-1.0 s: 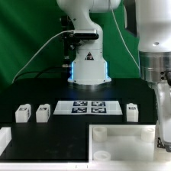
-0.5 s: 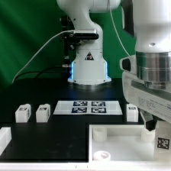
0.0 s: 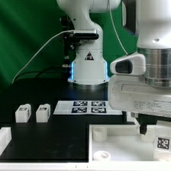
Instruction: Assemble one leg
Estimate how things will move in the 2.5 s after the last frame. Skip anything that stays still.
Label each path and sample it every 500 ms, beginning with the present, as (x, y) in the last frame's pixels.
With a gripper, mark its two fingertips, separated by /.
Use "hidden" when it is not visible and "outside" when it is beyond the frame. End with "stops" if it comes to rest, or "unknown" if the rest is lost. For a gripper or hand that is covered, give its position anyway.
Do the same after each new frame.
robot gripper: (143, 133)/(169, 138) (152, 134)/(169, 139) (156, 133)/(169, 142) (159, 134)/(166, 145) (159, 129)/(165, 150) (162, 111)/(168, 127)

